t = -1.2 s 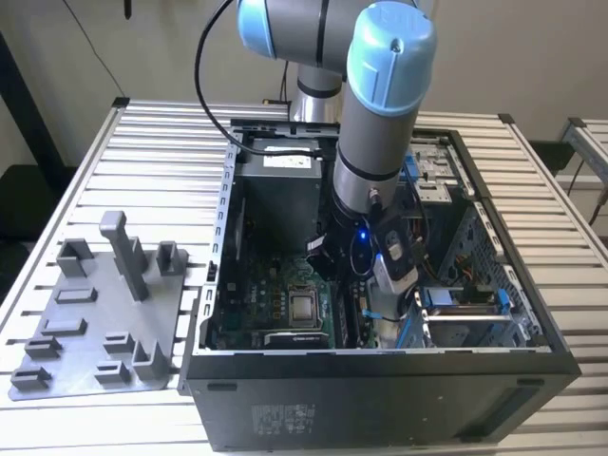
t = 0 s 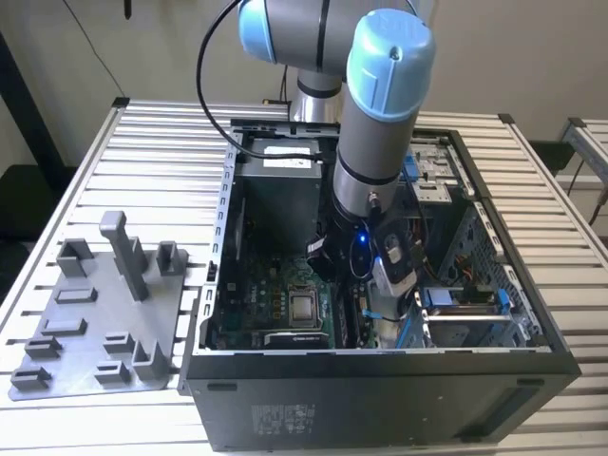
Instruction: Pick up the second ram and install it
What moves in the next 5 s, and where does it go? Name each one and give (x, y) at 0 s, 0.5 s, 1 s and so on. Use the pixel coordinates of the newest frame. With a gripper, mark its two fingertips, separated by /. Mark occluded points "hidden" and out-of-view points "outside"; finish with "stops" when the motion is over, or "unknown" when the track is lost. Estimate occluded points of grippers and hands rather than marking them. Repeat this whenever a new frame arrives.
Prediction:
robot gripper: (343, 297)/(351, 297) (341, 295)/(353, 295) (339, 293)/(355, 293) (337, 291)/(357, 291) (336, 288)/(359, 289) (336, 282)/(361, 283) (337, 276)/(362, 277) (338, 270)/(363, 271) stops

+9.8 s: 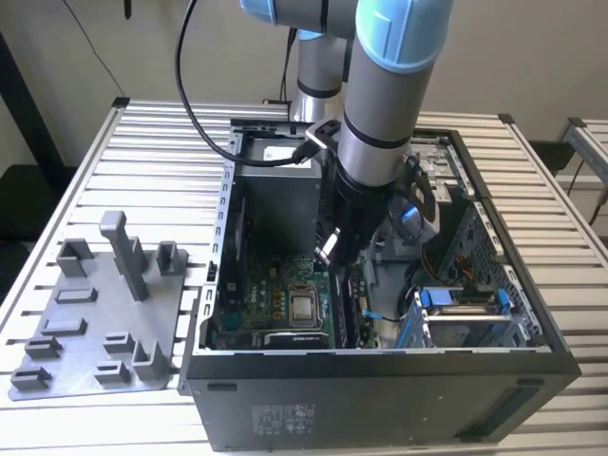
robot gripper: (342, 276)/(359, 263) (343, 278)/(359, 263) (343, 279)/(358, 262) (344, 279)/(357, 262) (345, 280)/(357, 262) (346, 281)/(355, 262) (347, 281)/(354, 262) (347, 282)/(352, 262) (347, 284)/(350, 264) (348, 286)/(349, 266) (348, 289)/(347, 269)

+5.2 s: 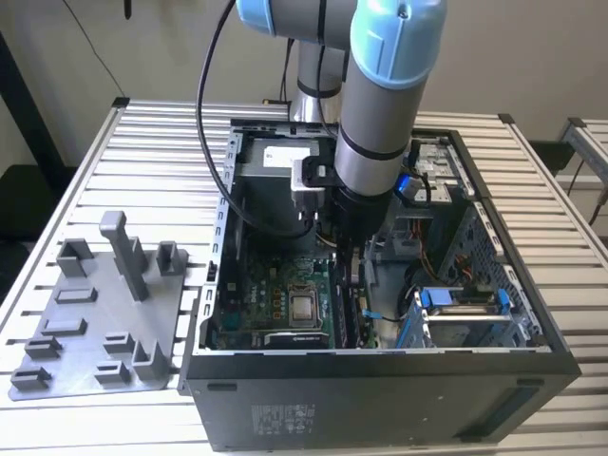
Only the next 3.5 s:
robot gripper: (349, 290)/(347, 270) (349, 294)/(347, 274) (349, 298)/(346, 278) (349, 301)/(346, 281) (349, 298)/(347, 278) (352, 284)/(349, 264) (354, 270)/(351, 250) (355, 264)/(352, 244)

